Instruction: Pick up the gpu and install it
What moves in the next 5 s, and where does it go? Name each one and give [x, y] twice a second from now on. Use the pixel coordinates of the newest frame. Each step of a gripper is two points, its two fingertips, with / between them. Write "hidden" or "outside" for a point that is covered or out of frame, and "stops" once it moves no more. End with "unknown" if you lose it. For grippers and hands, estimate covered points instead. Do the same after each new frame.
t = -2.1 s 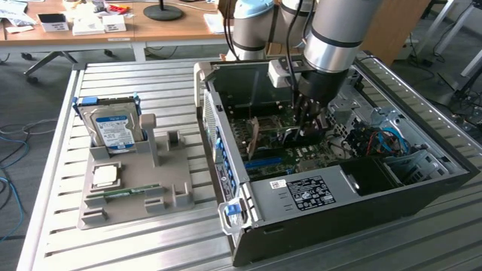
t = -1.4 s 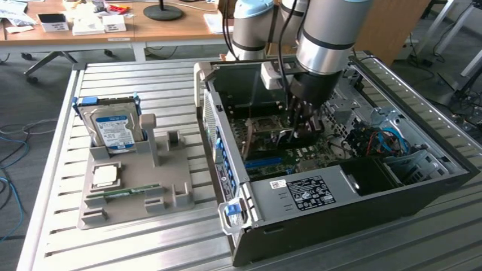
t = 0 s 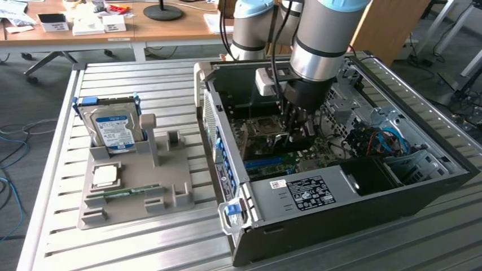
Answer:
graphics card: [278, 144] [276, 145] [275, 146] [274, 146] [273, 146] [272, 147] [271, 147] stops
gripper: [286, 139]/[289, 145] [284, 139]/[286, 146] [282, 141]/[285, 148] [281, 142]/[283, 148] [280, 142]/[282, 148] [279, 142]/[281, 149] [278, 143]/[280, 149] stops

